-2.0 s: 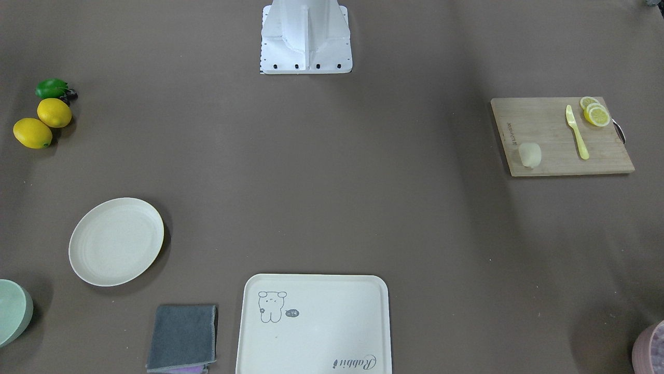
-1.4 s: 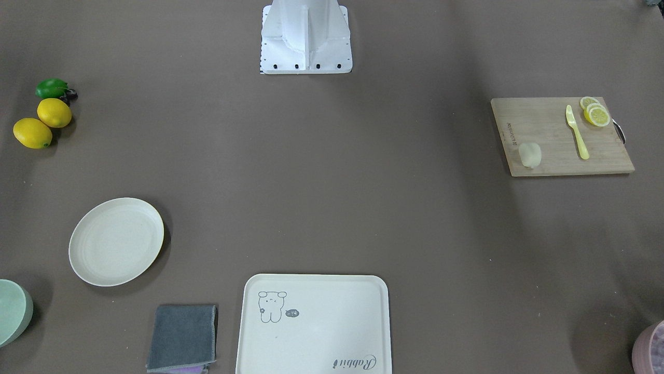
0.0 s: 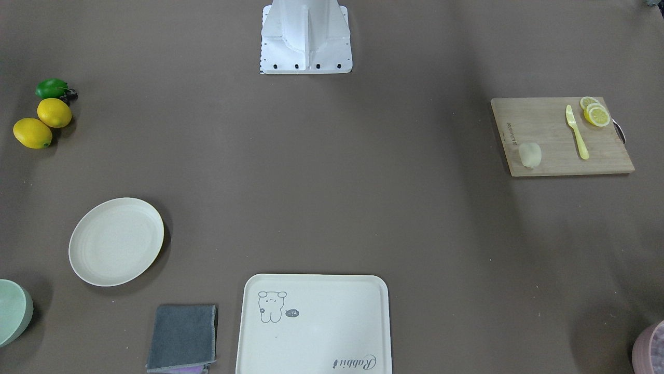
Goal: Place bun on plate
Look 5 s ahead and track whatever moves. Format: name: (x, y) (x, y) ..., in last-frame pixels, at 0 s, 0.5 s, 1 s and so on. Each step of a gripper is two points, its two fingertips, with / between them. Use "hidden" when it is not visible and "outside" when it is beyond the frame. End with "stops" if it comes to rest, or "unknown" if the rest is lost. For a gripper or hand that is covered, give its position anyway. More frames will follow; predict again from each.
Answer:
robot's left gripper: outside outside outside outside outside outside outside/(656, 145) outside/(632, 156) (652, 163)/(619, 160) stops
robot's right gripper: outside outside outside outside outside outside (21, 200)/outside (79, 227)/(36, 231) (98, 228)/(59, 231) (102, 230)/(66, 233) (87, 237)/(83, 237)

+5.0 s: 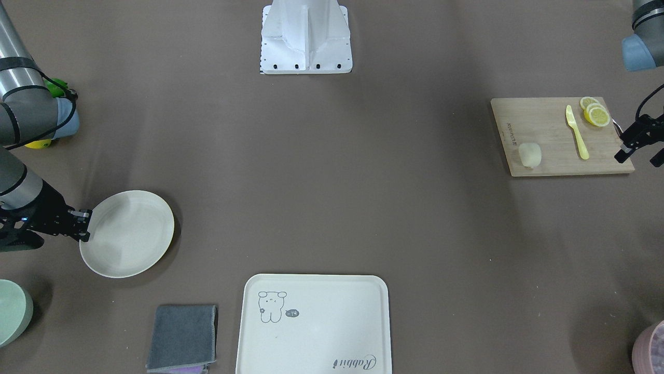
round cream plate: (127, 234) (154, 225) (182, 217) (229, 194) (258, 182) (285, 171) (292, 168) (300, 166) (306, 163) stops
robot's left gripper: (652, 165)/(619, 161) (652, 166)/(619, 161) (635, 163)/(602, 161) (586, 148)/(553, 146) (559, 148)/(527, 145) (553, 155)/(520, 153) (553, 156)/(521, 153) (554, 155)/(522, 153) (554, 155)/(522, 153) (550, 153)/(518, 151) (544, 152)/(513, 149)
robot's right gripper: (86, 237)/(83, 237) (87, 239)/(85, 239) (142, 215)/(140, 215) (187, 194)/(185, 194) (216, 185)/(214, 185) (245, 173)/(243, 173) (256, 166)/(254, 166) (267, 163)/(266, 163) (272, 164)/(261, 166) (266, 169)/(233, 174) (254, 176)/(221, 181)

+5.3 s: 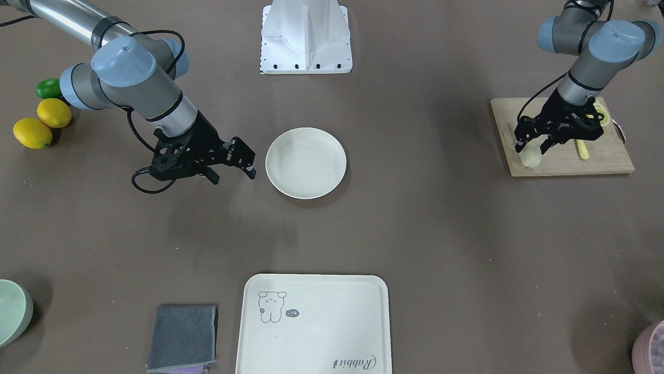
pale white bun: (530, 155) (530, 155) (524, 156) (462, 170) (404, 179) (369, 168) (334, 157) (314, 152) (311, 156) stops
robot's left gripper: (542, 152)/(516, 149) (536, 152)/(527, 151) (529, 153)/(522, 152) (484, 175)/(475, 173) (399, 171)/(387, 171) (343, 146)/(332, 145) (324, 146)/(313, 146) (317, 151)/(307, 150) (320, 153)/(300, 152) (334, 149)/(298, 146) (435, 190)/(392, 186)
robot's right gripper: (253, 177)/(219, 182) (251, 179)/(217, 184) (241, 184)/(207, 188) (211, 198)/(175, 198) (125, 204)/(85, 204) (31, 189)/outside outside outside outside outside outside

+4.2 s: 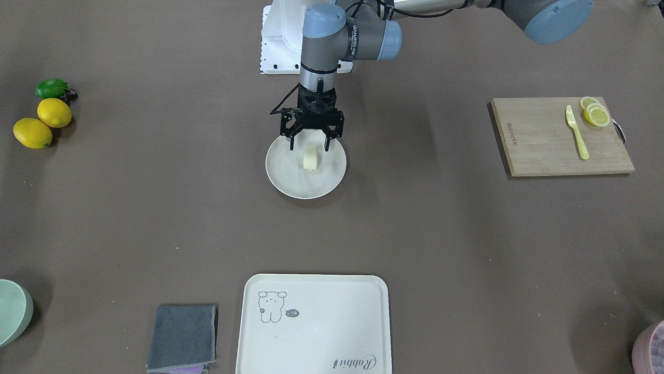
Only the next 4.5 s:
robot's left gripper: (324, 150)/(293, 148) (364, 159)/(325, 156) (493, 213)/(446, 207) (600, 248)/(549, 245) outside outside outside outside stops

